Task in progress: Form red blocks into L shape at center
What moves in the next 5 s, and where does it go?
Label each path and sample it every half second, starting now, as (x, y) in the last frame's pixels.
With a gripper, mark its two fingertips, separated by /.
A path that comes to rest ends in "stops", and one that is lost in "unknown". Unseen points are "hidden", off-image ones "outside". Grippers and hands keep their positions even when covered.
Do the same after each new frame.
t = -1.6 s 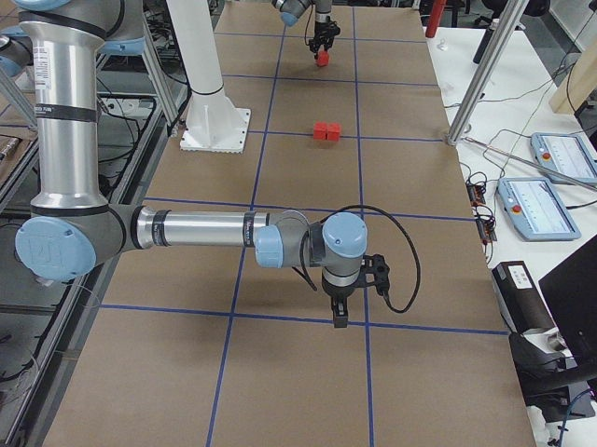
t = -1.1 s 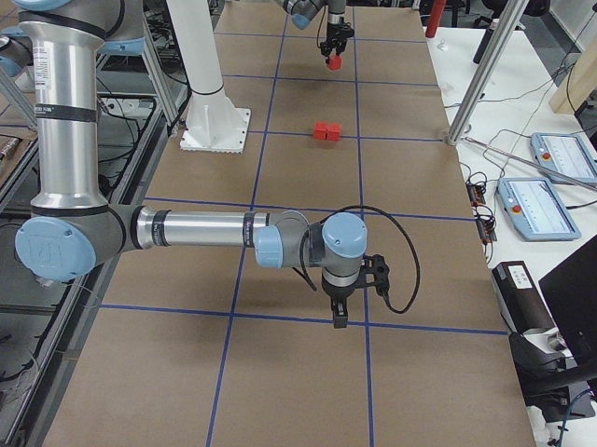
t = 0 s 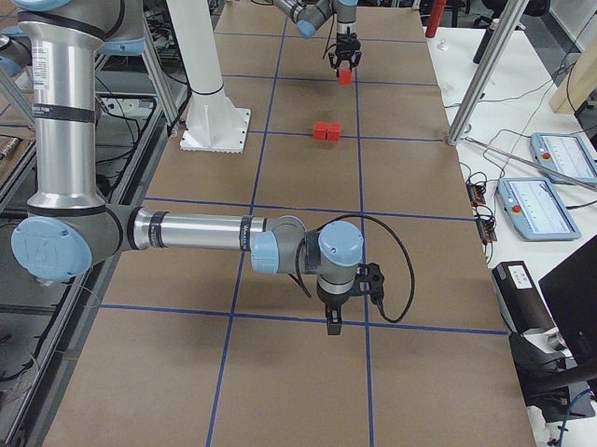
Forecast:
red block: (345, 76) (344, 91) (342, 105) (337, 115) (334, 120) stops
robot's left gripper: (350, 75)/(339, 76) (349, 91)/(337, 91) (348, 108)/(336, 107) (343, 117)/(332, 116) (339, 121)/(327, 120) (339, 124)/(328, 123) (340, 124)/(328, 124) (340, 124)/(328, 124) (339, 125)/(328, 124) (342, 123)/(323, 122) (346, 119)/(327, 118)
robot's right gripper: (330, 294)/(333, 327) (329, 305)/(333, 338) stops

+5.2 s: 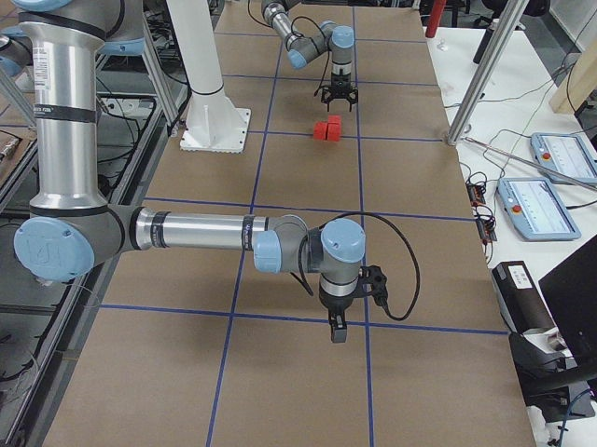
robot's left gripper: (348, 115)/(328, 114) (357, 99)/(337, 99) (369, 62)/(352, 66) (361, 15)/(349, 21) outside outside stops

